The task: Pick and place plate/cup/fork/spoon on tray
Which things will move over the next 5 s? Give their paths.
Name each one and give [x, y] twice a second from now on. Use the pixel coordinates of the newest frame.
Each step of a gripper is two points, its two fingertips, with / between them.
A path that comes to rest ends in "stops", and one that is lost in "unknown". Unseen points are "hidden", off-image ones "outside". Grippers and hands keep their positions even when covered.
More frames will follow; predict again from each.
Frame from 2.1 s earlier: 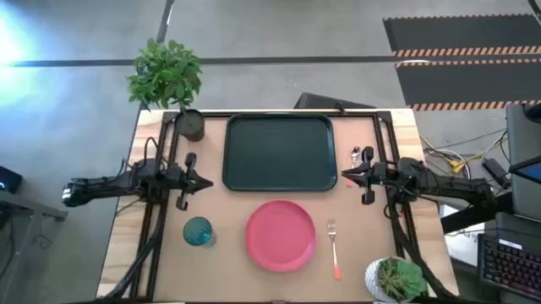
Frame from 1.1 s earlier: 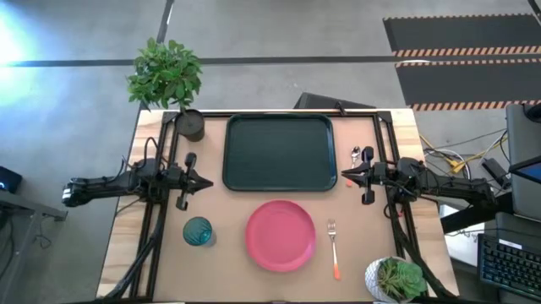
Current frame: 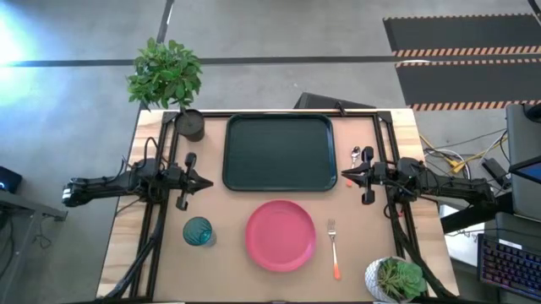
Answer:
robot's left gripper: [213, 184]/[213, 184] [213, 184]/[213, 184] [212, 181]/[212, 181] [193, 156]/[193, 156] [188, 151]/[188, 151] [184, 146]/[184, 146] [185, 147]/[185, 147] [186, 148]/[186, 148] [186, 148]/[186, 148] [187, 150]/[187, 150] [189, 153]/[189, 153]
robot's right gripper: [342, 175]/[342, 174] [346, 165]/[346, 164] [360, 145]/[360, 145] [358, 137]/[358, 137] [347, 136]/[351, 131] [326, 133]/[330, 128] [331, 133]/[335, 128] [355, 149]/[361, 145] [352, 166]/[359, 164] [352, 176]/[359, 177] [348, 171]/[354, 174]

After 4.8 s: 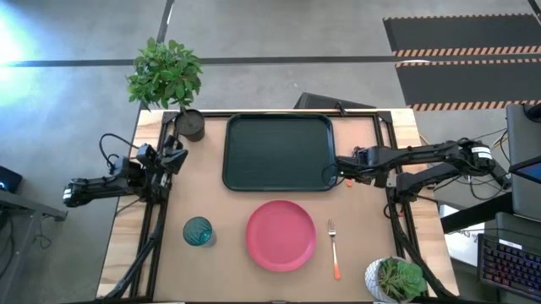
spoon with orange handle: [353, 165] [353, 165] [353, 165] [352, 165] [346, 160] [335, 148] [318, 151] [319, 157] stops
robot's right gripper: [347, 175]/[353, 177] [344, 164]/[350, 166] [346, 166]/[352, 168] [345, 170]/[347, 170] [345, 167]/[345, 167] [336, 149]/[336, 149] [312, 147]/[312, 147] [317, 160]/[317, 160] [316, 159]/[317, 159] [315, 158]/[316, 158] [324, 174]/[327, 173]

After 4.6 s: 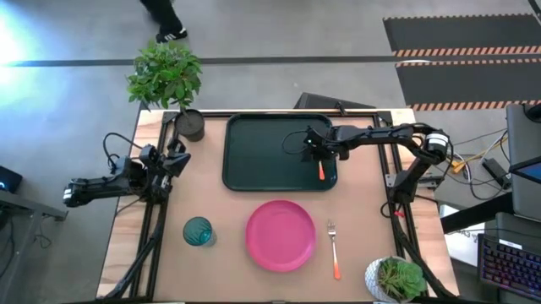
fork with orange handle: [334, 248] [334, 248] [334, 248] [334, 248] [334, 248] [334, 248] [333, 243] [330, 231] [312, 189] [303, 152] [309, 159]
robot's right gripper: [312, 157]/[314, 156] [323, 181]/[327, 179] [328, 224]/[337, 223] [330, 252]/[339, 251] [329, 256]/[339, 255] [325, 258]/[333, 257] [333, 254]/[333, 254] [334, 236]/[334, 236] [315, 186]/[315, 186] [302, 155]/[302, 155] [308, 163]/[308, 163]

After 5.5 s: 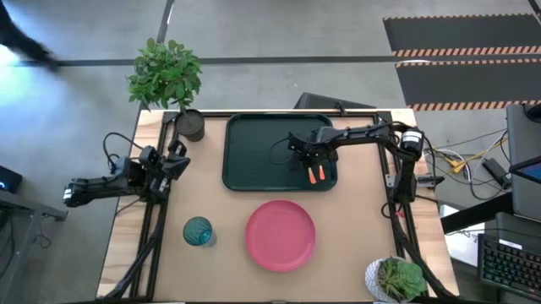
pink plate: [281, 236] [281, 236] [281, 236] [281, 236] [281, 236] [281, 236] [281, 236] [279, 237] [274, 237] [257, 216] [264, 165]
robot's right gripper: [306, 164]/[306, 164] [308, 164]/[308, 164] [308, 163]/[308, 163] [306, 163]/[309, 163] [301, 156]/[305, 156] [290, 178]/[294, 177] [299, 205]/[306, 201] [295, 213]/[302, 209] [295, 218]/[296, 217] [282, 198]/[282, 198] [293, 152]/[293, 152]

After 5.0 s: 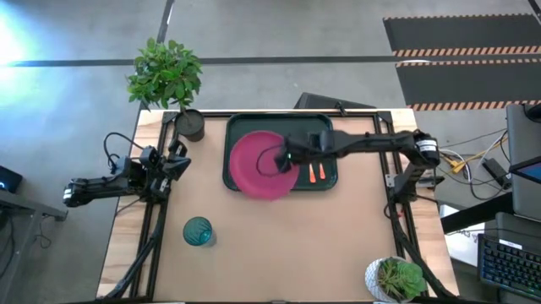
pink plate: [264, 165] [273, 152] [272, 157] stops
robot's left gripper: [190, 160]/[190, 160] [190, 160]/[190, 160] [190, 160]/[190, 160] [190, 160]/[190, 160] [190, 160]/[190, 160] [190, 160]/[190, 160] [192, 161]/[192, 161] [194, 172]/[194, 172] [194, 194]/[191, 200] [203, 205]/[202, 211] [206, 211]/[205, 218]
robot's right gripper: [293, 152]/[293, 152] [299, 141]/[299, 141] [298, 150]/[298, 149] [299, 152]/[299, 152] [298, 151]/[299, 151] [297, 151]/[301, 149] [286, 141]/[291, 139] [258, 130]/[262, 126] [257, 119]/[261, 114] [270, 116]/[273, 110] [274, 118]/[277, 112]

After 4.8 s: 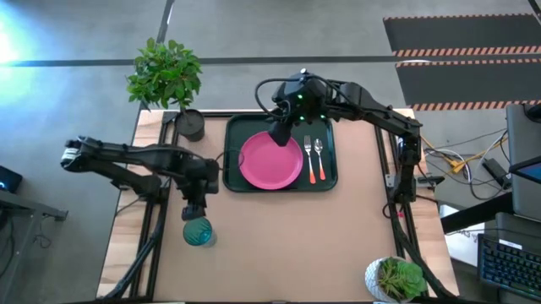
teal translucent cup: [200, 232] [200, 232] [200, 232] [208, 224] [225, 171] [233, 130] [240, 121] [231, 121] stops
robot's left gripper: [207, 208]/[206, 215] [201, 215]/[201, 223] [201, 218]/[202, 225] [205, 220]/[205, 220] [224, 159]/[224, 159] [221, 115]/[221, 115] [236, 110]/[236, 110] [228, 112]/[228, 112] [229, 113]/[229, 113] [228, 112]/[228, 112] [219, 110]/[219, 110]
robot's right gripper: [274, 118]/[277, 112] [274, 118]/[277, 112] [273, 122]/[276, 116] [273, 122]/[275, 115] [273, 122]/[275, 115] [276, 121]/[278, 114] [285, 122]/[287, 116] [286, 123]/[288, 117] [295, 127]/[297, 121] [309, 153]/[309, 153] [309, 183]/[309, 183]

